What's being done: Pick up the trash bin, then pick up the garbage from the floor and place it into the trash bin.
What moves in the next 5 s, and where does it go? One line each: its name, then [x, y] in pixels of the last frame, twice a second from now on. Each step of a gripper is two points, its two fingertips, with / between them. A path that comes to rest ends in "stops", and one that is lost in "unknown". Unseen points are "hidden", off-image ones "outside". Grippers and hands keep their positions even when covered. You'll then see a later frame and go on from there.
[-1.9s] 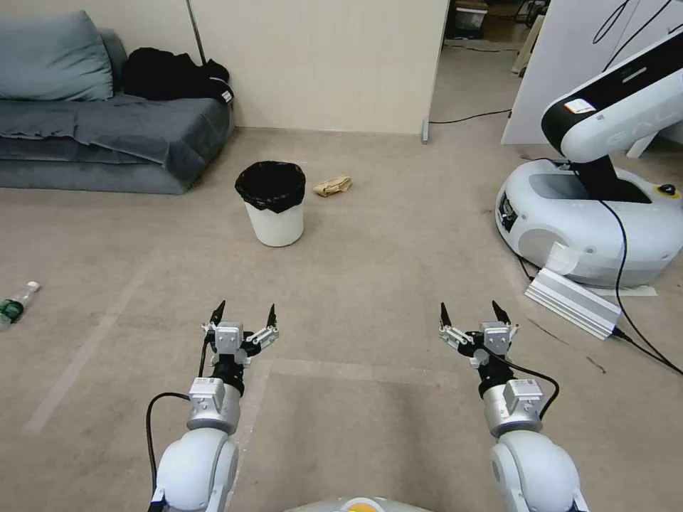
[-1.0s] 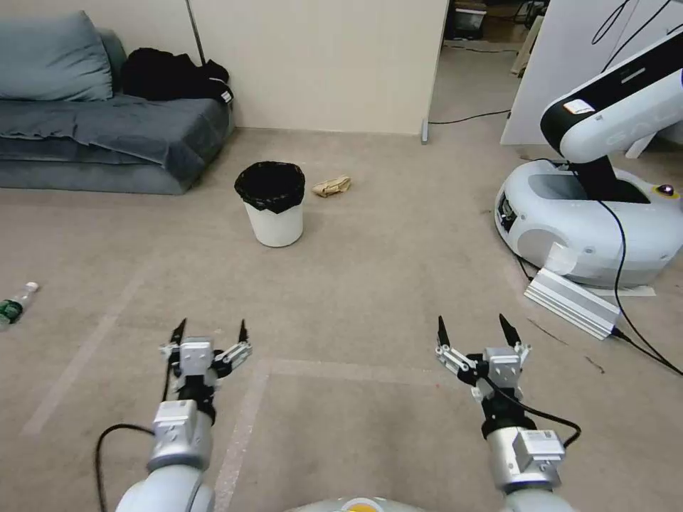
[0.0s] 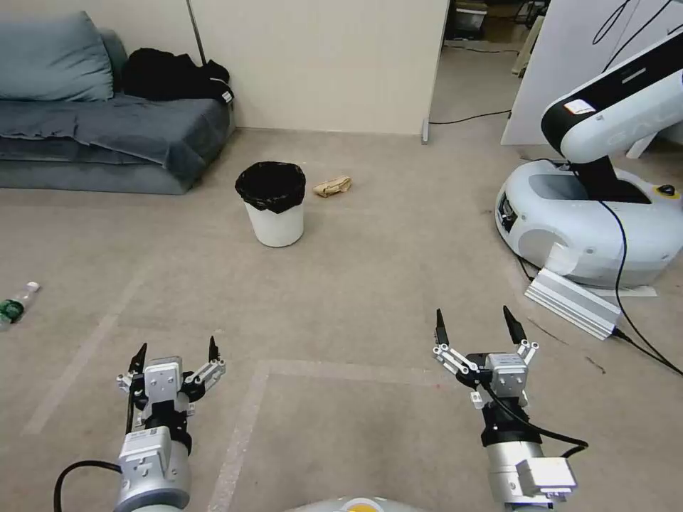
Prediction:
white trash bin with black liner: [272, 203] [267, 220] [261, 237] [256, 254] [244, 290] [228, 335] [216, 399] [213, 404] stops
crumpled brown paper bag: [333, 186] [333, 198] [332, 210] [332, 223] [330, 249] [329, 277] [327, 316] stops
robot's left gripper: [146, 347]/[212, 338] [143, 346]/[210, 337] [142, 347]/[208, 337] [140, 349]/[206, 338] [138, 348]/[205, 338] [137, 348]/[204, 337] [136, 348]/[203, 337] [124, 348]/[193, 335] [102, 355]/[171, 342] [126, 380]/[187, 369] [148, 407]/[204, 394]

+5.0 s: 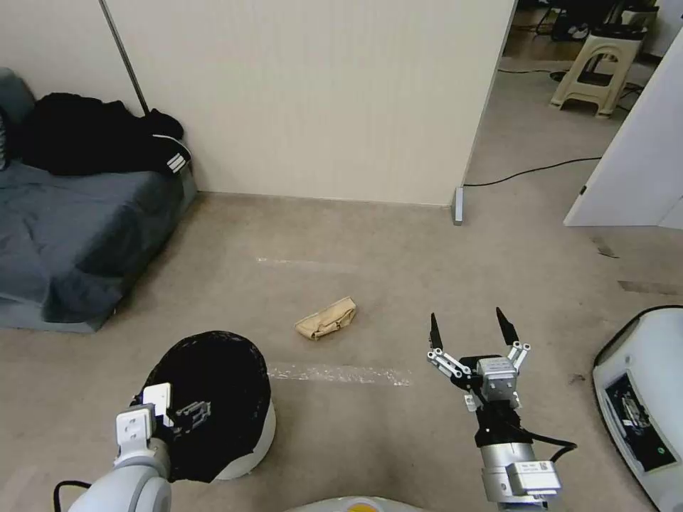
white trash bin with black liner: [209, 406] [212, 405] [212, 404] [200, 414] [206, 411] [215, 415] [226, 418] [236, 410] [245, 396] [247, 390] [242, 389]
robot's left gripper: [148, 407]/[204, 394] [135, 404]/[192, 389] [124, 387]/[185, 372] [111, 421]/[169, 403] [137, 420]/[177, 408] [157, 418]/[175, 412] [169, 414]/[184, 409] [195, 402]/[197, 401] [198, 386]/[199, 386] [185, 388]/[185, 388] [174, 375]/[174, 375]
robot's right gripper: [496, 311]/[433, 317] [496, 313]/[433, 319] [496, 313]/[433, 319] [495, 315]/[432, 321] [496, 315]/[433, 321] [513, 308]/[446, 311] [508, 305]/[442, 310] [507, 303]/[441, 309] [508, 298]/[441, 303] [504, 291]/[436, 299] [501, 294]/[434, 301]

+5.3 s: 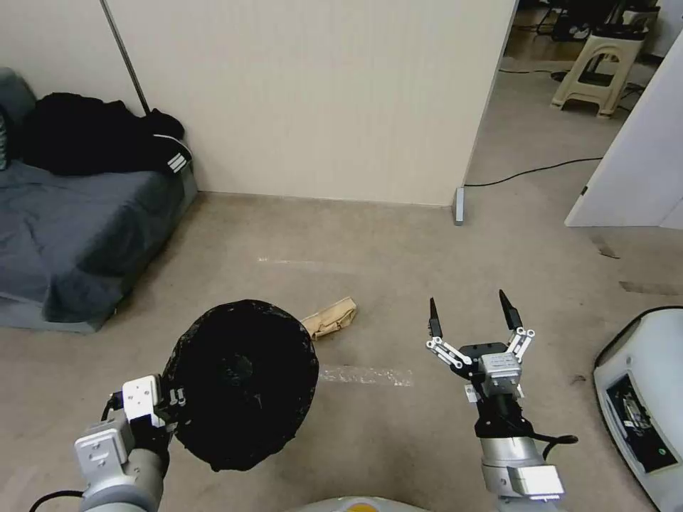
crumpled brown paper bag: [327, 318] [338, 318] [348, 318] [350, 318] [350, 343] [350, 357] stops
robot's right gripper: [499, 294]/[432, 302] [498, 294]/[432, 302] [496, 295]/[430, 303] [495, 296]/[429, 305] [494, 296]/[428, 306] [491, 291]/[425, 301] [462, 274]/[411, 298] [431, 287]/[408, 327] [387, 313]/[382, 356] [362, 338]/[362, 380] [347, 348]/[348, 390]

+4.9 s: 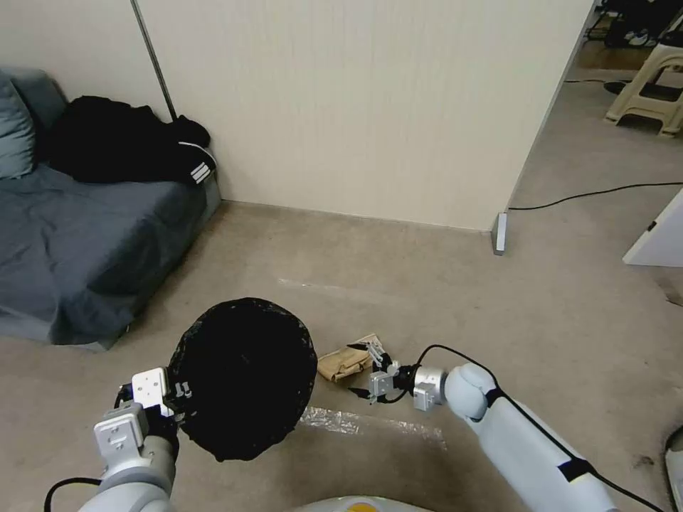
white trash bin with black liner: [242, 379] [241, 381] [240, 384] [240, 386] [240, 387] [241, 387] [242, 387] [244, 389] [245, 392] [246, 395] [247, 398]
crumpled brown paper bag: [350, 358] [350, 358] [348, 358] [345, 350] [343, 342] [343, 343] [343, 343] [343, 343] [343, 343] [343, 343] [346, 348]
robot's left gripper: [179, 371]/[179, 371] [178, 373]/[178, 373] [176, 376]/[177, 376] [176, 378]/[176, 378] [177, 379]/[177, 379] [177, 379]/[177, 379] [179, 378]/[179, 378] [179, 379]/[179, 379] [178, 381]/[178, 381] [181, 385]/[182, 385] [182, 389]/[183, 389]
robot's right gripper: [349, 346]/[350, 388] [346, 348]/[346, 388] [353, 341]/[353, 378] [353, 344]/[353, 361] [353, 352]/[353, 352] [350, 350]/[350, 350] [346, 340]/[345, 345] [347, 328]/[342, 355] [357, 321]/[350, 355] [351, 329]/[345, 355] [347, 356]/[346, 362]

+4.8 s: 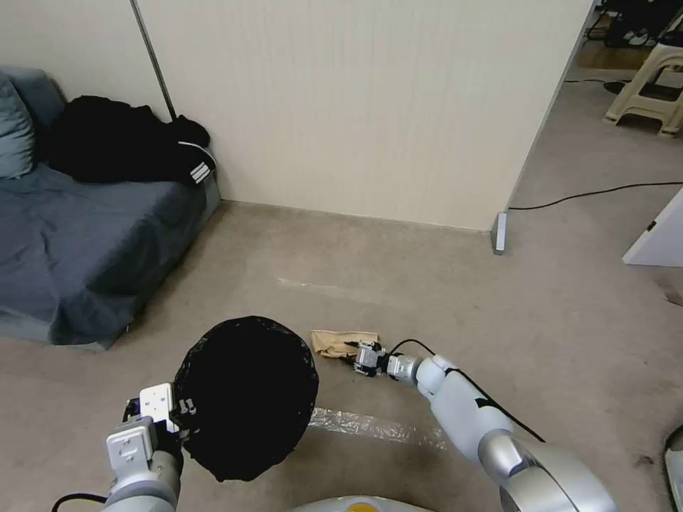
white trash bin with black liner: [246, 398] [248, 398] [250, 396] [254, 395] [258, 395] [262, 395] [266, 395] [268, 395] [266, 393] [263, 392] [259, 392]
crumpled brown paper bag: [344, 343] [350, 352] [346, 351] [318, 359] [289, 367] [268, 374] [256, 378] [251, 385] [253, 398] [252, 402] [248, 400]
robot's left gripper: [182, 388]/[182, 388] [184, 389]/[184, 389] [187, 385]/[188, 384] [190, 383]/[191, 383] [198, 382]/[198, 382] [200, 382]/[200, 382] [207, 382]/[208, 381] [208, 383]/[209, 383] [207, 381]/[207, 381] stops
robot's right gripper: [346, 343]/[342, 358] [352, 364]/[352, 364] [352, 347]/[352, 347] [342, 281]/[342, 281] [296, 317]/[296, 317] [275, 408]/[275, 408] [263, 407]/[263, 407] [246, 395]/[246, 395] [265, 391]/[254, 408] [281, 382]/[254, 430] [294, 337]/[256, 392]

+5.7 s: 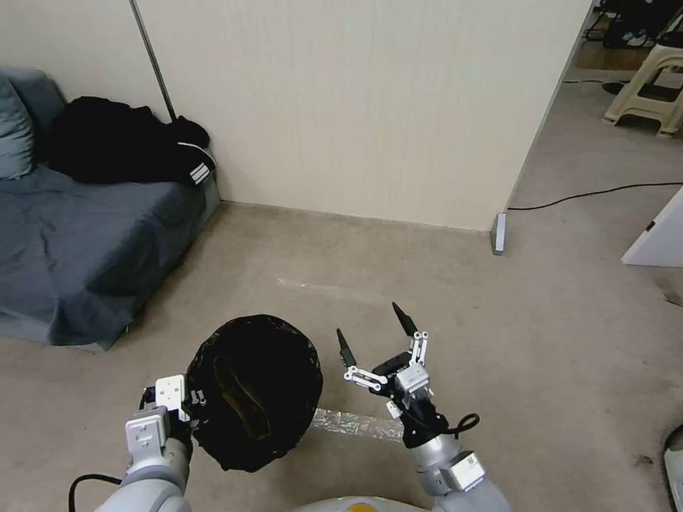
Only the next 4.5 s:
robot's right gripper: [392, 305]/[339, 332] [403, 310]/[351, 330] [401, 308]/[350, 328] [409, 297]/[358, 320] [413, 293]/[362, 316] stops

